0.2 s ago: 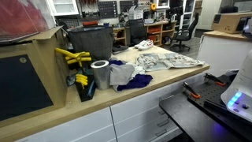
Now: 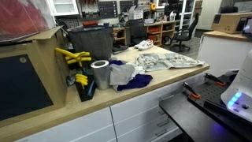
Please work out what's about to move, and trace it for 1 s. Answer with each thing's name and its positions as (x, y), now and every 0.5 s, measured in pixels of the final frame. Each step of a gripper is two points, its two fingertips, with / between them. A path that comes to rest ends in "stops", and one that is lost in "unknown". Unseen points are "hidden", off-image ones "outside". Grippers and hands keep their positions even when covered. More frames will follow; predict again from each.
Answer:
gripper: (177, 19)/(169, 21) (174, 14)/(166, 16) unknown

